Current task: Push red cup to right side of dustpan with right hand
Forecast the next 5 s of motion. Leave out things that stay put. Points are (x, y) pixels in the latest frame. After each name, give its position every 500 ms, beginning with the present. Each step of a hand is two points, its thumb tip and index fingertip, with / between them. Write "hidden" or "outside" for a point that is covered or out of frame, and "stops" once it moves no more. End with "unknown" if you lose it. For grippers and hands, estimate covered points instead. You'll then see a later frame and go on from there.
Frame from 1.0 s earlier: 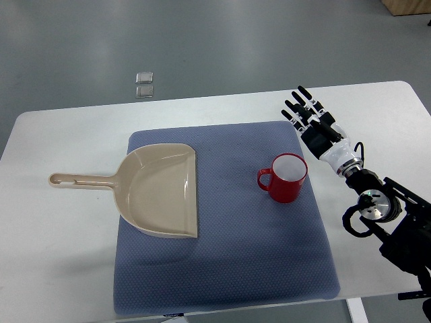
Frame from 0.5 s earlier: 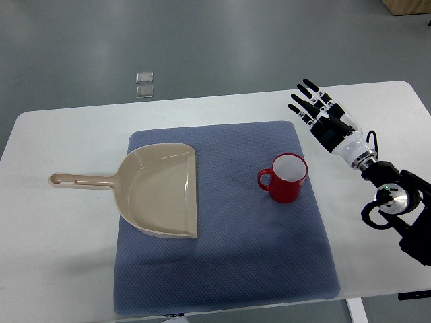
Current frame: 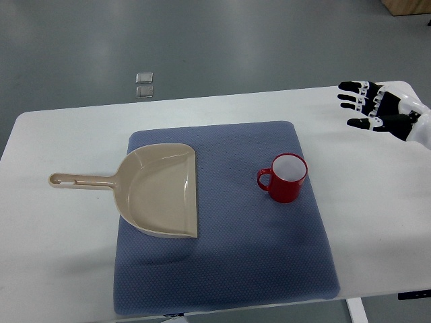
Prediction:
red cup: (285, 178) (285, 178) (285, 178) (285, 178) (274, 179) (276, 176) (277, 179) (278, 181) (268, 182) (249, 186) (228, 190)
right robot hand: (348, 122)/(339, 85) (337, 158)/(324, 119) (324, 190)/(308, 149) (302, 195)/(288, 154) (285, 194)/(273, 153) (283, 188)/(271, 147) (276, 190)/(265, 150) (272, 192)/(263, 152) (259, 194)/(252, 154) (238, 198)/(233, 157) (216, 203)/(212, 162)

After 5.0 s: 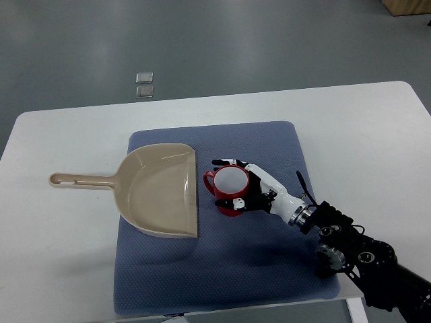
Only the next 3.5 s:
right robot hand: (215, 203)/(212, 162) (215, 203)/(211, 162) (211, 201)/(207, 158) (210, 203)/(206, 160) (213, 180)/(209, 139) (241, 142)/(241, 105) (286, 102)/(286, 79) (300, 98)/(294, 77)

